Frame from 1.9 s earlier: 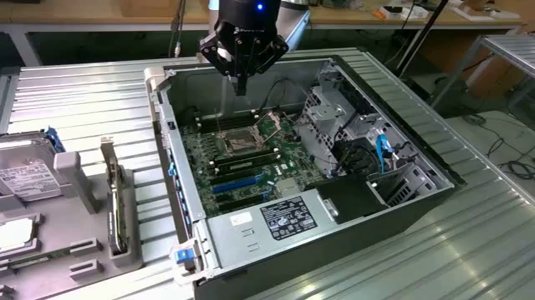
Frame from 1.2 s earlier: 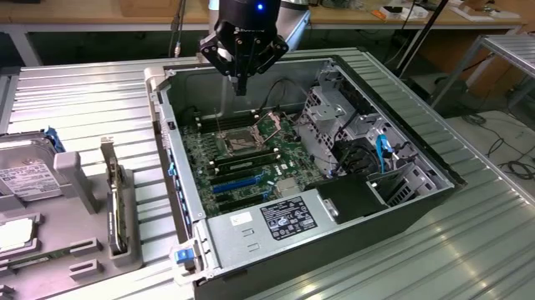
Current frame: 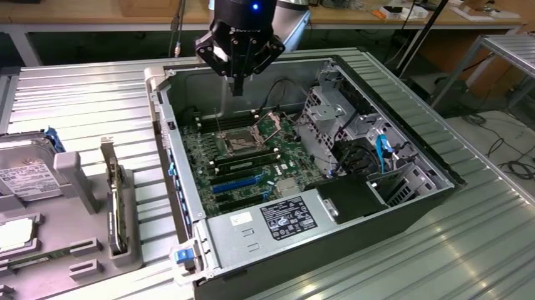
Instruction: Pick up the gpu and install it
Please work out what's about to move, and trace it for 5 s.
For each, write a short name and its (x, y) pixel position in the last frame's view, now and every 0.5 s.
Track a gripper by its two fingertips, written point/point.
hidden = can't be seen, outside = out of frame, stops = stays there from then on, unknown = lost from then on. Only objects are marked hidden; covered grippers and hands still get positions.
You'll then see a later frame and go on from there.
gripper: (236, 91)/(235, 91) (234, 92)/(234, 92) (232, 92)/(231, 92) (229, 92)/(229, 92) (227, 92)/(226, 92) (224, 93)/(224, 93) (222, 93)/(221, 93) (219, 93)/(219, 93) (219, 93)/(219, 93) (218, 93)/(218, 93) (215, 94)/(215, 94)

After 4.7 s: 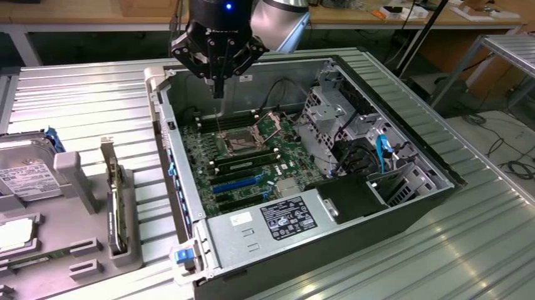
gripper: (217, 93)/(217, 94) (213, 94)/(213, 94) (210, 94)/(210, 94) (207, 95)/(206, 95) (203, 95)/(203, 95) (200, 96)/(199, 96) (196, 96)/(195, 96) (192, 96)/(192, 96) (189, 97)/(189, 97) (185, 98)/(185, 98) (183, 98)/(183, 98)

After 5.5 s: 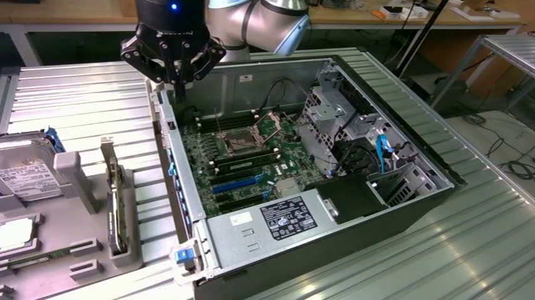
gripper: (180, 99)/(180, 99) (177, 99)/(176, 99) (172, 100)/(172, 100) (167, 100)/(167, 100) (164, 101)/(163, 101) (160, 101)/(160, 101) (156, 102)/(155, 102) (152, 102)/(152, 102) (148, 103)/(147, 103) (143, 103)/(143, 103) (138, 104)/(137, 104)

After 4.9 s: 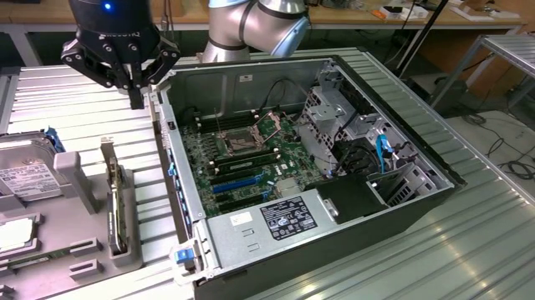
gripper: (139, 104)/(138, 104) (134, 104)/(133, 104) (128, 105)/(128, 105) (123, 106)/(123, 106) (119, 106)/(118, 106) (114, 107)/(114, 107) (108, 107)/(108, 107) (104, 108)/(103, 108) (99, 108)/(99, 108) (92, 109)/(91, 109) (86, 110)/(85, 110)

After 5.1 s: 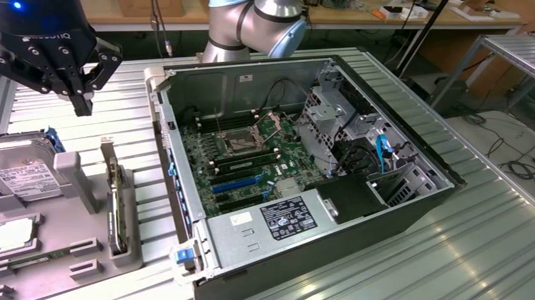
gripper: (85, 110)/(85, 110) (84, 110)/(84, 110) (84, 110)/(84, 110) (84, 111)/(84, 111) (84, 113)/(84, 113) (84, 115)/(84, 115) (85, 115)/(84, 115) (95, 114)/(72, 116) (103, 112)/(64, 116) stops

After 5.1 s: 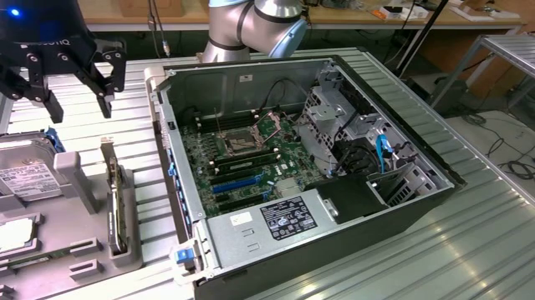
gripper: (105, 112)/(61, 116) (105, 114)/(61, 118) (106, 116)/(61, 120) (106, 118)/(62, 123) (106, 119)/(62, 124) (106, 121)/(62, 126) (106, 123)/(62, 127) (107, 124)/(62, 129) stops

